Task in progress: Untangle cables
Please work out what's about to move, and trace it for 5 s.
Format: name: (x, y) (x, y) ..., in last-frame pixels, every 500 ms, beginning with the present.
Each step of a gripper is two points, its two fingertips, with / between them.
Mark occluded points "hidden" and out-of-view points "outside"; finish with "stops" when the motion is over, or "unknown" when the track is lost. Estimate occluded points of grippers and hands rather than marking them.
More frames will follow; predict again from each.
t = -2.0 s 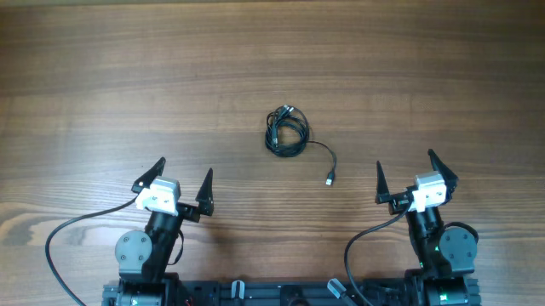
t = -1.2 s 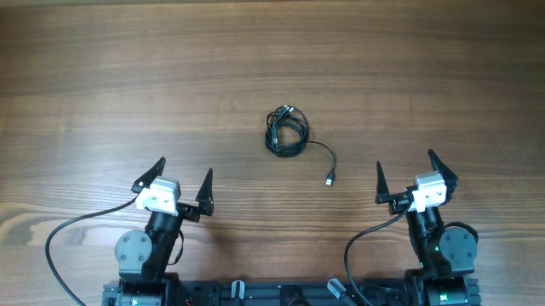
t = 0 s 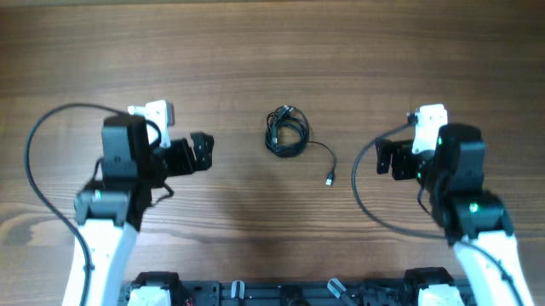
black USB cable: (294, 138) (294, 138) (294, 138) (301, 143) (308, 149) (315, 151) (315, 153) (315, 152) (299, 151) (343, 133) (362, 135)
thick dark grey cable: (286, 133) (286, 133) (286, 133) (296, 137) (306, 140) (317, 142) (319, 143) (318, 141) (280, 141) (293, 135) (338, 132)
thin black cable: (287, 133) (287, 133) (287, 133) (297, 135) (307, 138) (318, 142) (320, 143) (318, 141) (273, 138) (261, 137) (295, 149)
robot's left gripper: (171, 146)/(212, 141) (186, 105)/(224, 99) (256, 114)/(284, 116) (283, 122)/(283, 122) (306, 120)/(307, 120) (256, 125)/(279, 124) (285, 112)/(306, 118) (299, 132)/(300, 132) (244, 130)/(244, 130) (179, 110)/(179, 110) (224, 112)/(228, 111)
robot's right gripper: (378, 141)/(422, 137) (370, 127)/(413, 121) (370, 124)/(413, 118) (357, 127)/(397, 120) (322, 132)/(341, 133) (361, 162)/(362, 163) (361, 174)/(362, 174) (362, 174)/(362, 174) (388, 168)/(389, 168) (445, 113)/(446, 114) (362, 109)/(385, 110)

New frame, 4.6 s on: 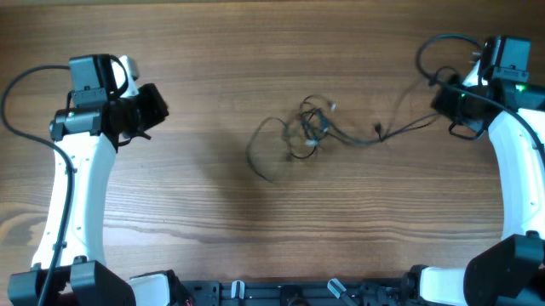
black USB cable: (358, 128) (363, 136) (366, 143) (366, 143) (365, 143) (359, 144) (361, 142) (334, 141) (274, 149) (274, 149) (280, 138)
thick dark grey cable: (322, 131) (342, 132) (358, 133) (357, 133) (354, 136) (347, 138) (349, 137) (313, 134) (271, 128) stops
thin black cable: (283, 143) (298, 151) (310, 157) (302, 156) (283, 154) (272, 161) (265, 157) (228, 149) (182, 137) (187, 136) (190, 137)
robot's left gripper: (166, 105)/(166, 105) (234, 117)/(246, 115) (286, 143)/(307, 146) (267, 145)/(270, 145) (203, 133)/(204, 132) (222, 132)/(241, 123) (277, 144)/(296, 146) (147, 100)/(147, 100) (177, 112)/(191, 104) (212, 128)/(232, 122) (219, 141)/(240, 135)
robot's right gripper: (441, 104)/(441, 105) (354, 104)/(378, 105) (348, 118)/(370, 120) (344, 128)/(344, 128) (277, 153)/(277, 153) (303, 121)/(339, 118) (346, 108)/(386, 113) (360, 113)/(403, 117) (343, 113)/(382, 118) (298, 157)/(327, 159) (305, 169)/(317, 171)

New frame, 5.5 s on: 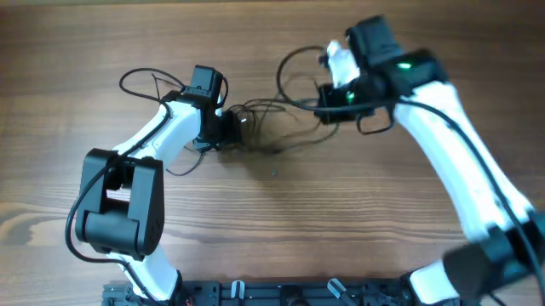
black USB cable: (285, 128) (311, 76) (390, 110) (424, 110) (457, 127) (450, 129) (430, 116) (430, 114) (430, 113) (430, 113) (439, 113)
thick dark grey cable: (274, 128) (283, 132) (287, 134) stops
robot's left gripper: (218, 143)/(240, 137) (218, 143)/(240, 137) (218, 144)/(239, 138) (218, 146)/(239, 140) (200, 133)/(230, 122) (201, 136)/(231, 124) stops
robot's right gripper: (316, 111)/(317, 111) outside (543, 16)/(543, 17) outside outside (522, 108)/(534, 123) (422, 81)/(451, 98) (326, 100)/(349, 110) (307, 116)/(324, 128) (308, 118)/(310, 119) (366, 103)/(367, 103)

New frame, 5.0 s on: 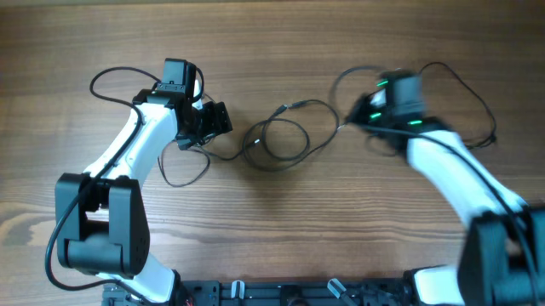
black USB cable: (439, 113) (452, 115) (459, 115) stops
thick dark grey cable: (288, 135) (288, 135) (288, 135) (288, 135) (288, 136) (317, 115) (371, 74) (410, 73) (437, 106) (439, 112) (442, 111)
robot's left gripper: (201, 137)/(231, 126) (201, 137)/(231, 126) (201, 138)/(230, 126) (201, 139)/(231, 127) (201, 140)/(230, 128) (200, 140)/(231, 128) (200, 140)/(231, 128) (200, 141)/(231, 129) (200, 141)/(231, 129) (200, 141)/(231, 128) (168, 135)/(199, 120)
robot's right gripper: (352, 111)/(352, 111) (497, 123)/(518, 155) (417, 106)/(440, 127) (296, 160)/(314, 171) (294, 158)/(301, 164) (298, 146)/(298, 146) (375, 0)/(376, 0) outside (485, 89)/(486, 90) (437, 95)/(462, 124) (323, 111)/(356, 114)

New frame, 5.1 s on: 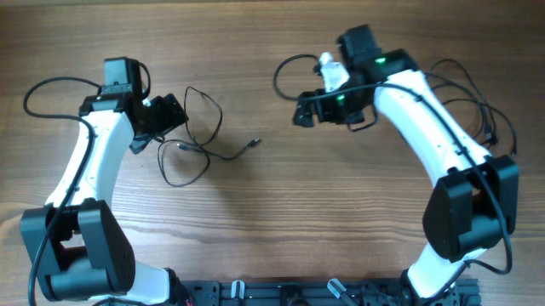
thin black cable: (198, 145) (208, 145) (247, 146) (278, 147) (278, 147) (301, 123) (394, 64) (477, 91) (473, 110) (466, 113) (464, 110)
robot's left gripper: (152, 137)/(184, 117) (190, 110)/(205, 105) (272, 106)/(272, 106) (195, 137)/(225, 122) (163, 150)/(191, 126) (179, 149)/(210, 128) (192, 149)/(224, 130) (192, 149)/(224, 130) (192, 147)/(224, 128) (181, 134)/(221, 127) (161, 164)/(201, 147)
robot's right gripper: (295, 121)/(329, 119) (292, 132)/(326, 131) (331, 124)/(365, 130) (311, 117)/(342, 120) (271, 113)/(301, 116) (286, 125)/(287, 126) (422, 3)/(422, 4) (526, 19)/(526, 20) (469, 68)/(500, 99) (339, 88)/(381, 84) (343, 128)/(385, 133)

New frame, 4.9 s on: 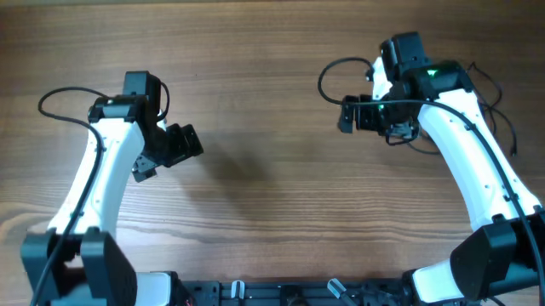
robot's left gripper: (158, 171)/(198, 153) (167, 163)/(212, 153) (153, 172)/(198, 160) (153, 172)/(198, 161) (153, 172)/(198, 161) (153, 172)/(198, 161) (153, 172)/(198, 161) (153, 172)/(198, 161) (153, 172)/(198, 161) (150, 175)/(195, 164) (150, 162)/(187, 156)
robot's right gripper: (340, 126)/(382, 131) (333, 140)/(377, 134) (342, 138)/(388, 135) (332, 114)/(378, 104) (375, 103)/(427, 93) (385, 142)/(437, 129) (399, 153)/(453, 143) (379, 161)/(425, 152) stops

